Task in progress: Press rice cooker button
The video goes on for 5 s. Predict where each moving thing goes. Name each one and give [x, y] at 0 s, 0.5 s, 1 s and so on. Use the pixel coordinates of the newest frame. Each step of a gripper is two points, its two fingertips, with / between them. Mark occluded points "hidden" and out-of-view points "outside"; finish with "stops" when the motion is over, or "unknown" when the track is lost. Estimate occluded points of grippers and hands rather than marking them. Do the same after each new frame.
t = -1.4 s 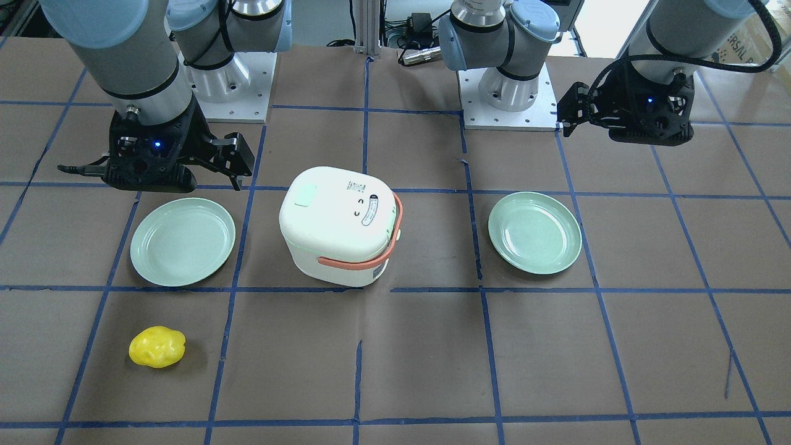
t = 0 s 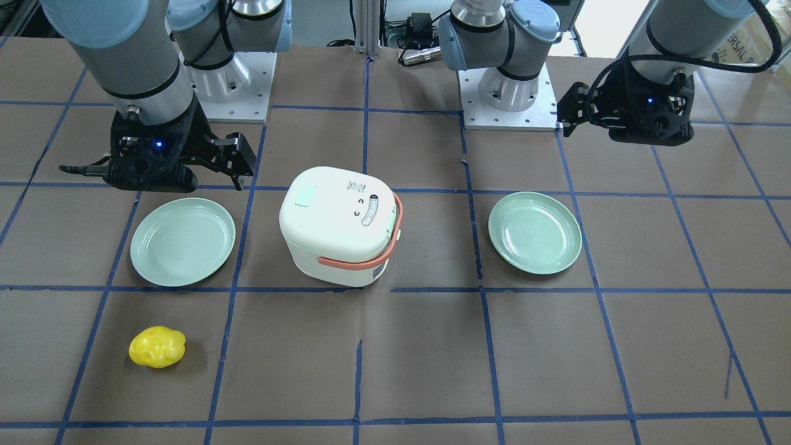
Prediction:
white rice cooker lid: [339, 210] [339, 210] [339, 210] [339, 210] [339, 210] [339, 210] [339, 210] [339, 210] [339, 210] [347, 206] [366, 197]
left gripper: [239, 189]/[173, 188] [241, 188]/[175, 187] [246, 188]/[181, 185] [290, 189]/[231, 184] [303, 193]/[269, 189] [304, 193]/[286, 191] [305, 193]/[299, 193] [306, 196]/[299, 195] [310, 197]/[295, 196] [301, 196]/[272, 195] [279, 193]/[230, 193]

